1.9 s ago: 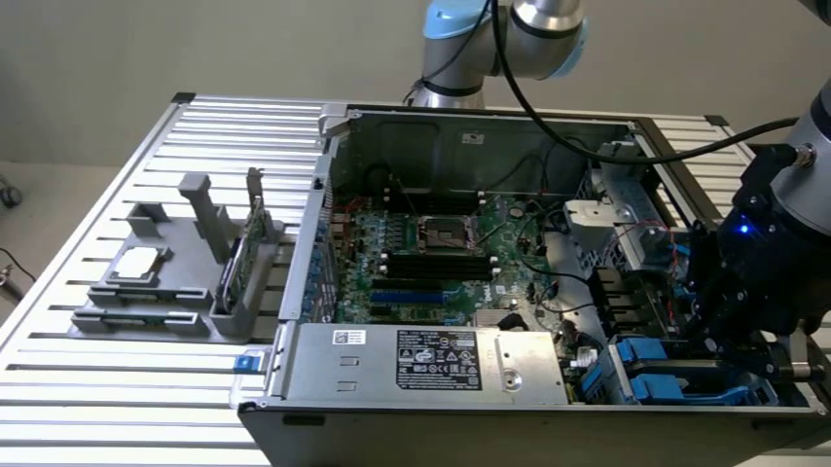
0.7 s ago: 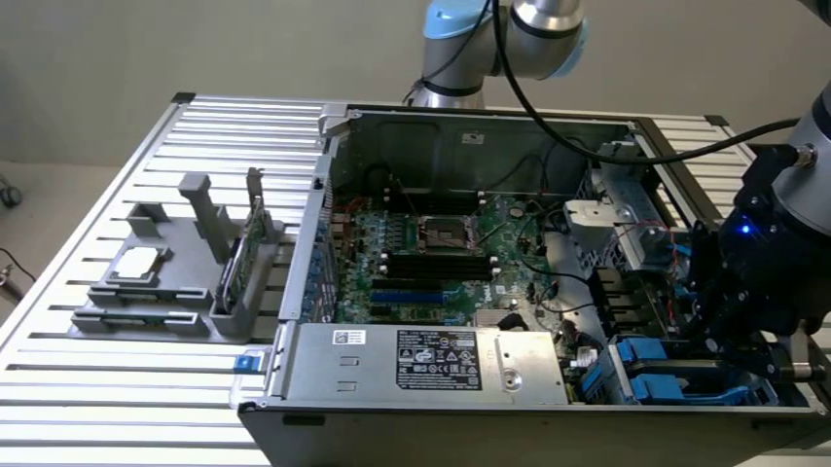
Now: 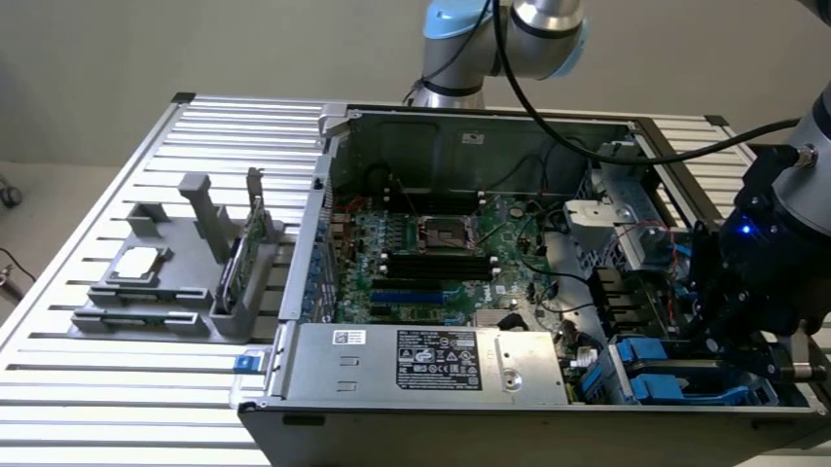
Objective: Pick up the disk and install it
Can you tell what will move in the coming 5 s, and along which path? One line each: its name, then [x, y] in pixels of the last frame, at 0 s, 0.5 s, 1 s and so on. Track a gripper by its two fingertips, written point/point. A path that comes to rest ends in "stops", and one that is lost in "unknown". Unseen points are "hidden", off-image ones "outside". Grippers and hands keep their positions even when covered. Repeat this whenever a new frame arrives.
gripper: [708, 346]/[704, 338] [707, 346]/[703, 338] [707, 346]/[703, 338] [708, 347]/[704, 339] [708, 347]/[704, 339] [706, 348]/[703, 340] [705, 348]/[702, 340] [706, 352]/[699, 335] [712, 346]/[705, 329] [709, 343]/[701, 326] [700, 342]/[692, 325]

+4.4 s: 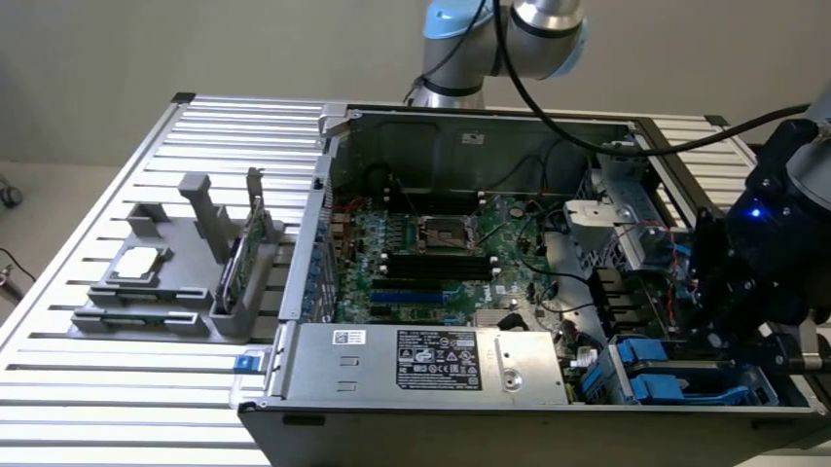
disk in blue caddy: [700, 352] [697, 351] [694, 351] [691, 350] [689, 350] [688, 349] [686, 345] [690, 340] [697, 330] [701, 320] [699, 314]
gripper: [710, 343]/[703, 326] [702, 342]/[694, 325] [696, 342]/[689, 325] [696, 341]/[688, 325] [696, 341]/[688, 325] [695, 340]/[688, 323] [691, 337]/[684, 320] [696, 330]/[688, 313] [705, 320]/[697, 302] [709, 306]/[701, 289] [704, 298]/[696, 281]

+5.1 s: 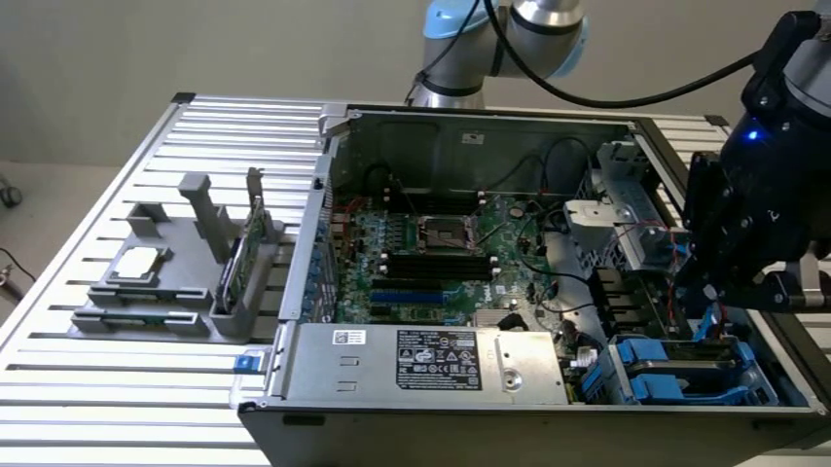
gripper: [704, 298]/[696, 281] [704, 301]/[696, 284] [703, 303]/[695, 287] [704, 306]/[696, 290] [703, 309]/[695, 292] [702, 310]/[694, 294] [701, 312]/[693, 296] [702, 312]/[694, 296] [701, 313]/[693, 297] stops

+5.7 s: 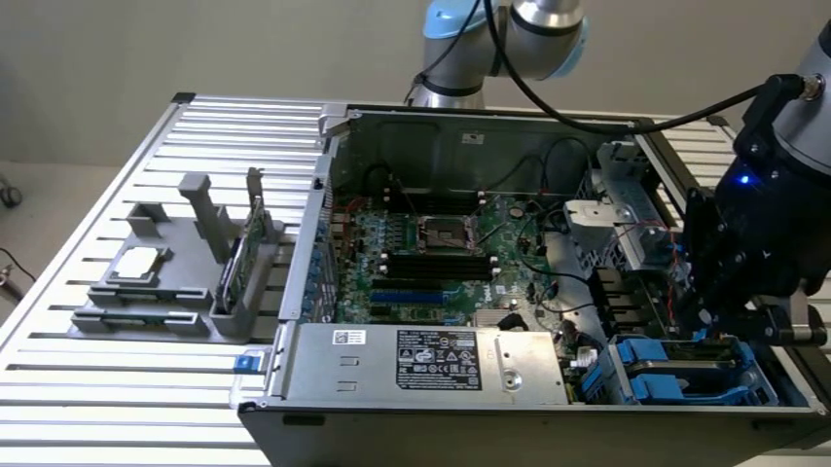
disk in blue caddy: [695, 332] [694, 335] [693, 337] [691, 340] [691, 342] [691, 344] stops
gripper: [699, 319]/[696, 312] [698, 324]/[695, 318] [697, 327]/[694, 320] [697, 328]/[694, 322] [697, 330]/[694, 324] [696, 332]/[693, 326] [697, 335]/[694, 328] stops

